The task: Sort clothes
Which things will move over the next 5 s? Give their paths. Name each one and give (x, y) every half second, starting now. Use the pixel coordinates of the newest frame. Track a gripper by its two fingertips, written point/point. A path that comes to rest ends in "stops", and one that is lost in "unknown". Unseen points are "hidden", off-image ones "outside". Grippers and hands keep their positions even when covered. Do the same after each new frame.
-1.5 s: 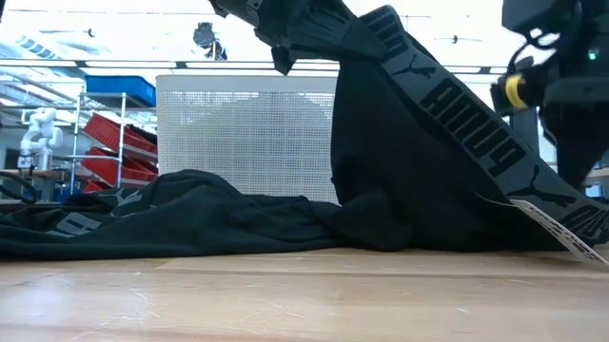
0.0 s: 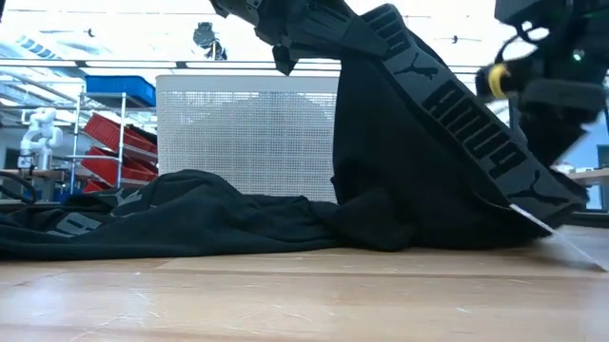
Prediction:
black Puma underwear with large tag: (449, 148) (449, 142) (448, 137) (447, 131) (452, 125) (450, 121) (437, 117) (416, 114) (413, 115) (411, 113) (412, 107)
left gripper: (388, 51)/(390, 47) (391, 46)/(393, 41) (393, 41)/(395, 36) (396, 35)/(398, 30) (400, 30)/(402, 26) (403, 28)/(405, 23) (410, 17)/(412, 11) (406, 19)/(405, 8) (397, 14)/(395, 3) (390, 8)/(388, 0) outside
right gripper: (536, 173)/(541, 176) (501, 122)/(507, 125) (467, 70)/(472, 74) (433, 19)/(438, 24) (418, 4)/(422, 9) (412, 0)/(417, 5) (403, 1)/(407, 6) (394, 5)/(399, 10) (391, 4)/(396, 9) (387, 2)/(392, 7) (383, 2)/(387, 7)

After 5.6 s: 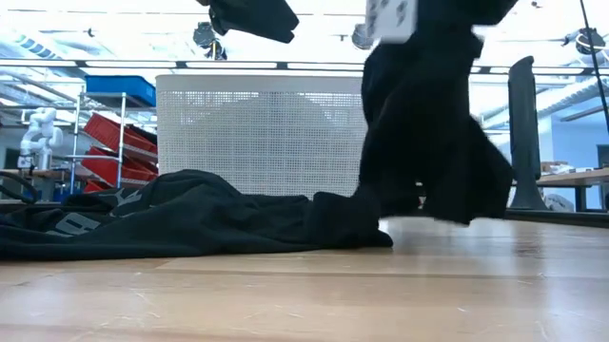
black Puma underwear with large tag: (428, 90) (410, 35) (358, 18) (316, 57) (311, 96) (318, 113) stops
left gripper: (299, 22)/(293, 38) (298, 32)/(291, 48) (301, 41)/(294, 57) (305, 43)/(298, 59) (304, 42)/(297, 60) (304, 40)/(296, 59) (304, 40)/(296, 59) (304, 40)/(296, 59) (304, 40)/(296, 59) (288, 37)/(282, 56) (245, 53)/(241, 69)
right gripper: outside outside outside (306, 40)/(310, 45) (316, 71)/(321, 75) (325, 105)/(333, 108) (325, 107)/(341, 110) (331, 96)/(354, 99) (344, 77)/(372, 78) (351, 64)/(385, 62) outside

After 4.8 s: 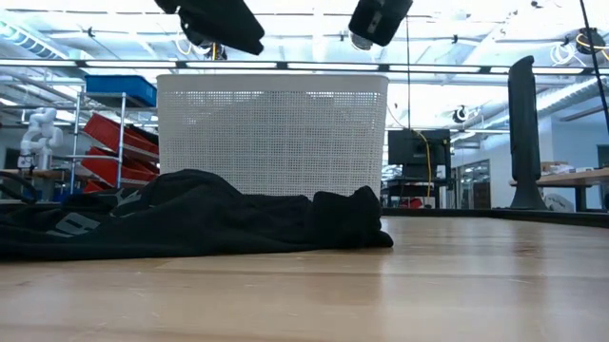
black Puma boxer briefs: (186, 221) (186, 221) (186, 221) (186, 221) (193, 220) (200, 219) (256, 165) (267, 133) (277, 124) (283, 123) (275, 125)
left gripper: (264, 33)/(261, 51) (218, 83)/(212, 94) (172, 133)/(164, 137) (126, 182)/(116, 181) (144, 183)/(136, 183) (163, 183)/(157, 185) (218, 48)/(212, 50) outside outside outside outside

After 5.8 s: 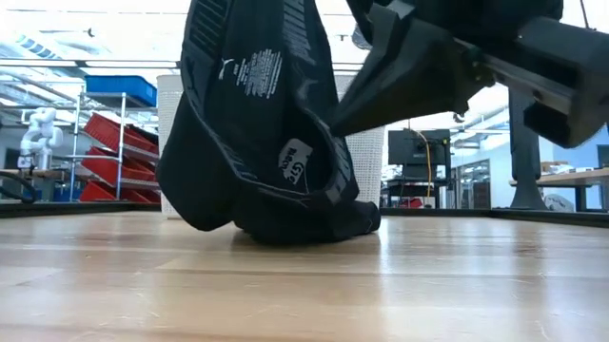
black Puma boxer briefs: (264, 128) (264, 129) (262, 133) (259, 138) (269, 138) (279, 138) (313, 143) (347, 147) (328, 148) (267, 152) (249, 150)
right gripper: (327, 126)/(333, 134) (355, 133)/(382, 160) (326, 117)/(383, 185) (292, 128)/(334, 208) (316, 87)/(339, 130) (341, 46)/(344, 52) outside outside outside outside outside

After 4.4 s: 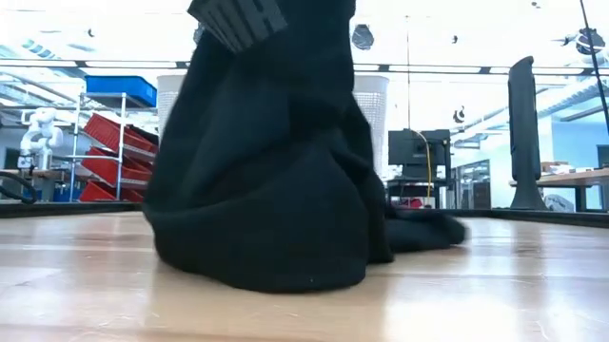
black Puma boxer briefs: (271, 152) (249, 152) (240, 145) (219, 141) (206, 141) (235, 127) (314, 85) (344, 30) (305, 24) (256, 58) (253, 87)
left gripper: outside outside outside outside outside outside outside (172, 19)/(182, 45) (209, 1)/(218, 30) (229, 8)/(235, 28) (233, 20)/(234, 26)

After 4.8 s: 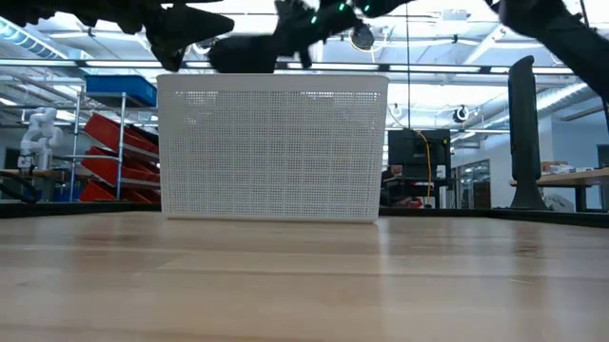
black Puma underwear with large tag: (319, 114) (323, 114) (329, 114) (339, 114) (347, 114) stops
black Puma boxer briefs: (247, 81) (262, 97) (275, 106) (286, 106) (295, 106) stops
white perforated laundry basket: (272, 147) (276, 147) (283, 146) (294, 146) (303, 145) stops
left gripper: (233, 21)/(234, 27) (233, 19)/(233, 25) (232, 18)/(232, 24) (233, 17)/(233, 23) (234, 15)/(234, 21) (241, 0)/(241, 5) outside outside outside outside outside
right gripper: (249, 49)/(253, 54) (275, 84)/(280, 87) (291, 101)/(298, 104) (293, 93)/(304, 95) (294, 74)/(307, 79) (322, 8)/(327, 10) outside outside outside outside outside

